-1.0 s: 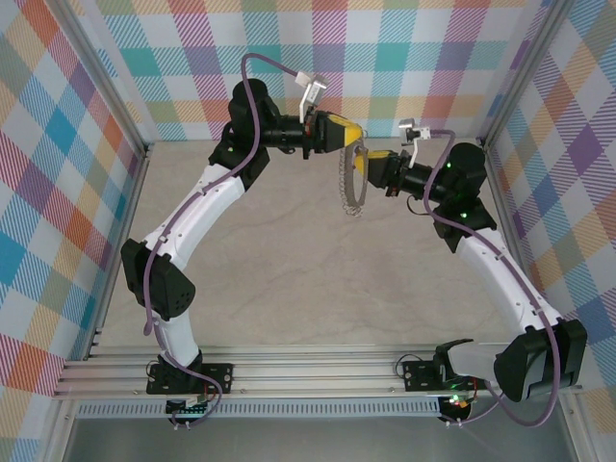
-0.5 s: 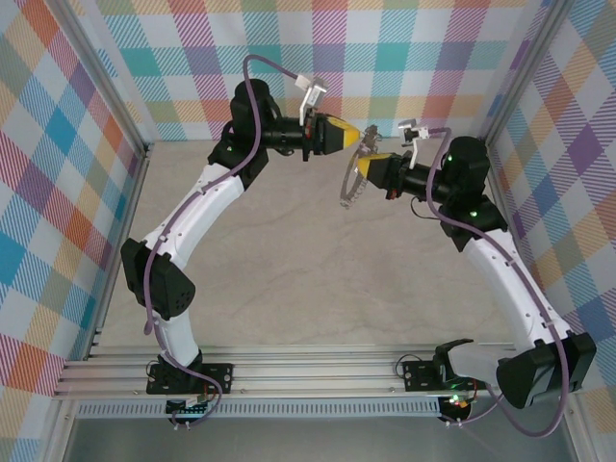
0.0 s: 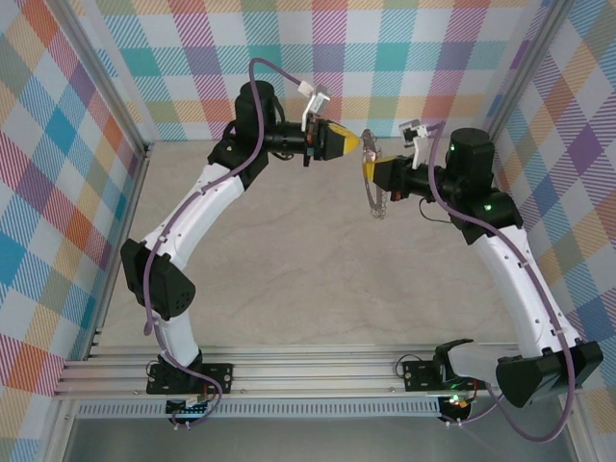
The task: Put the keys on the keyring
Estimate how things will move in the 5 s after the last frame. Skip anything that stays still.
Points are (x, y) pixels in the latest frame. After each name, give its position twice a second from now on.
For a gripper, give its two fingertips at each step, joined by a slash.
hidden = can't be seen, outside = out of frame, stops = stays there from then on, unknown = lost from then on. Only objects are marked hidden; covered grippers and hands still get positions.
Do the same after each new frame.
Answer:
metal oval plate with keyrings: (373, 174) (365, 180) (354, 186) (353, 186) (354, 186) (356, 186) (358, 184) (355, 187) (352, 183) (350, 173) (347, 164)
robot's left gripper: (358, 142)/(358, 142) (357, 145)/(357, 145) (356, 147)/(356, 147) (356, 148)/(356, 148) (356, 148)/(356, 148) (356, 147)/(356, 147) (356, 147)/(356, 147) (357, 149)/(357, 149) (357, 148)/(357, 148) (353, 142)/(355, 147) (315, 122)/(329, 132)
robot's right gripper: (368, 166)/(368, 166) (362, 166)/(362, 166) (371, 159)/(371, 159) (373, 158)/(373, 158) (367, 157)/(367, 157) (366, 160)/(366, 160) (372, 157)/(373, 157) (363, 158)/(364, 158) (367, 151)/(367, 150) (365, 149)/(365, 148) (359, 144)/(359, 144)

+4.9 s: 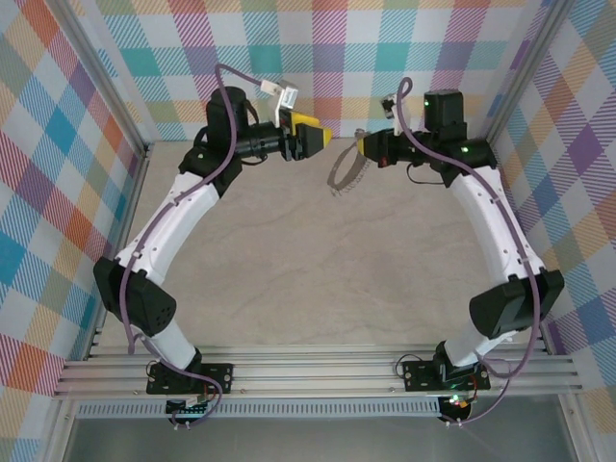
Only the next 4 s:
metal oval plate with keyrings: (348, 165) (340, 160) (331, 191) (324, 205) stops
key with pink tag: (360, 134) (345, 141) (333, 209) (320, 231) (309, 237) stops
robot's left gripper: (318, 123)/(330, 132) (304, 122)/(321, 132) (302, 130)/(318, 138) (299, 142)/(316, 148) (297, 143)/(317, 150) (240, 169)/(273, 174) (193, 236)/(227, 234) (200, 234)/(231, 233) (200, 231)/(231, 230)
robot's right gripper: (361, 144)/(361, 144) (344, 143)/(344, 143) (330, 197)/(330, 197) (322, 229)/(322, 229) (323, 237)/(342, 238) (380, 193)/(411, 199) (430, 221)/(464, 231) (409, 228)/(440, 230) (406, 223)/(437, 224)

